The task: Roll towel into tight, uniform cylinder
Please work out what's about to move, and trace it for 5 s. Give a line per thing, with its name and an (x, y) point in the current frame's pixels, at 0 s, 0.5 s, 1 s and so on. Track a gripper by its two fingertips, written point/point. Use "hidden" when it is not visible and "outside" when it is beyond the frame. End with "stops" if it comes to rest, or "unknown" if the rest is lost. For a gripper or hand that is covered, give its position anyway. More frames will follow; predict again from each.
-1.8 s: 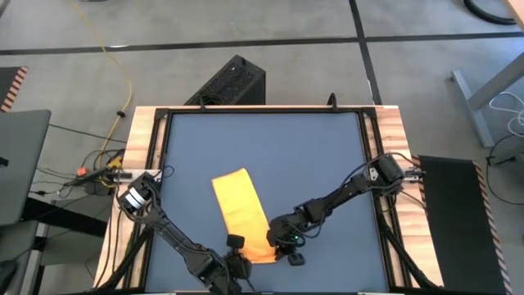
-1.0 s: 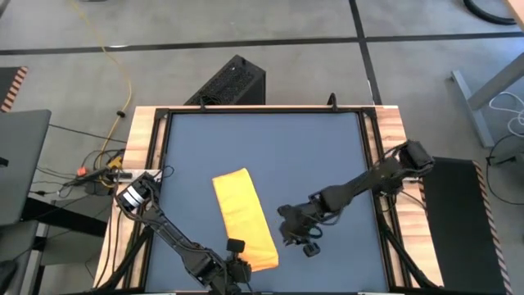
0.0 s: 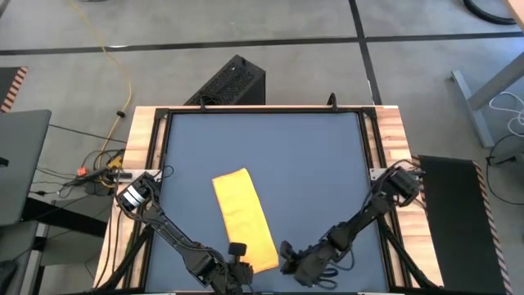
robot's right gripper: (282, 273)/(280, 270) (281, 267)/(274, 262) (278, 269)/(271, 263) (277, 266)/(277, 265) (277, 267)/(277, 267) (275, 264)/(275, 264) (276, 265)/(276, 265) (277, 268)/(277, 267) (274, 263)/(274, 262) (275, 264)/(275, 263) (278, 267)/(276, 262)

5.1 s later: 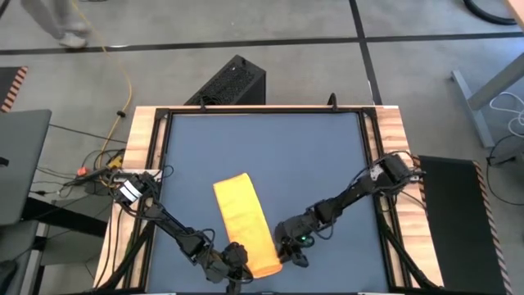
robot's left gripper: (252, 279)/(252, 279) (252, 280)/(252, 280) (253, 279)/(253, 279) (253, 279)/(253, 279) (253, 280)/(253, 280) (252, 281)/(252, 282) (255, 274)/(255, 278) (268, 278)/(268, 279) (266, 272)/(266, 272) stops
robot's right gripper: (280, 266)/(278, 259) (296, 269)/(291, 262) (284, 271)/(280, 264) (280, 275)/(276, 269) (276, 270)/(276, 270) (277, 262)/(277, 261) (279, 261)/(279, 261) (279, 259)/(279, 259) (279, 259)/(279, 259) (279, 258)/(278, 256) (285, 249)/(285, 246)

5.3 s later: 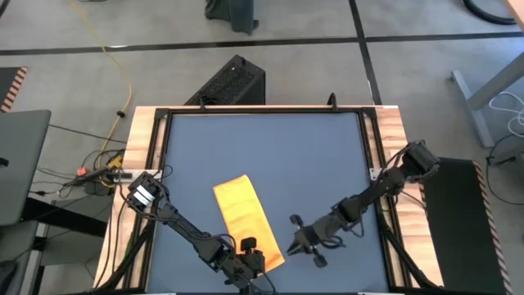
robot's right gripper: (287, 254)/(286, 251) (285, 276)/(280, 270) (283, 269)/(278, 261) (283, 265)/(279, 257) (281, 261)/(278, 256) (280, 259)/(280, 259) (281, 262)/(281, 262) (279, 258)/(279, 257) (282, 260)/(282, 260) (284, 259)/(284, 259) (285, 255)/(286, 254)

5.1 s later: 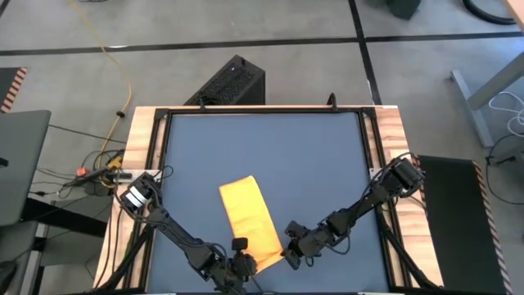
robot's left gripper: (257, 267)/(257, 271) (252, 271)/(252, 276) (257, 273)/(257, 274) (252, 267)/(252, 267) stops
robot's right gripper: (285, 254)/(285, 253) (283, 251)/(284, 250) (283, 250)/(283, 250) (283, 250)/(283, 250) (282, 251)/(283, 249) (286, 245)/(288, 242) (291, 243)/(292, 238) (290, 260)/(288, 254) (286, 257)/(283, 253) (283, 250)/(280, 246) (282, 247)/(281, 245)

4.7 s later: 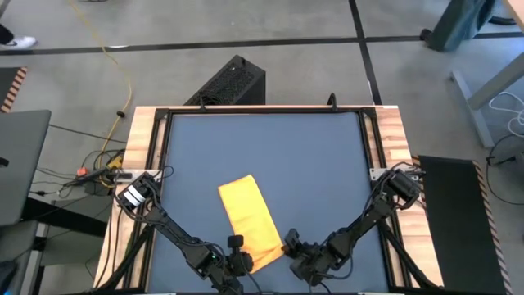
robot's right gripper: (283, 249)/(280, 245) (282, 248)/(282, 248) (288, 257)/(288, 257) (288, 257)/(288, 257) (288, 258)/(288, 258) (297, 260)/(295, 253) (291, 261)/(287, 255) (290, 260)/(286, 253) (285, 253)/(282, 248) (286, 262)/(286, 262) (283, 264)/(282, 264)

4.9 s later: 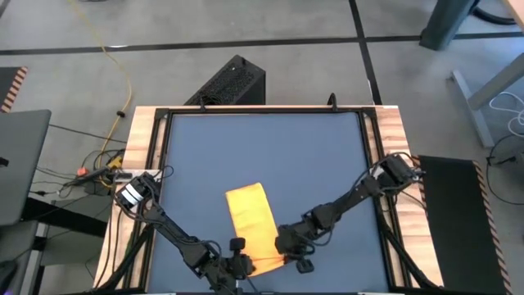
robot's left gripper: (256, 270)/(256, 270) (263, 263)/(263, 263) (269, 258)/(269, 258) (270, 258)/(270, 258) (268, 256)/(268, 256) (266, 257)/(266, 257) stops
robot's right gripper: (284, 264)/(284, 264) (278, 254)/(278, 253) (278, 250)/(278, 250) (277, 251)/(276, 251) (277, 252)/(276, 250) (282, 255)/(279, 246) (282, 259)/(278, 253) (282, 258)/(277, 255) (280, 256)/(277, 254) (281, 251)/(277, 247) (278, 251)/(277, 251)

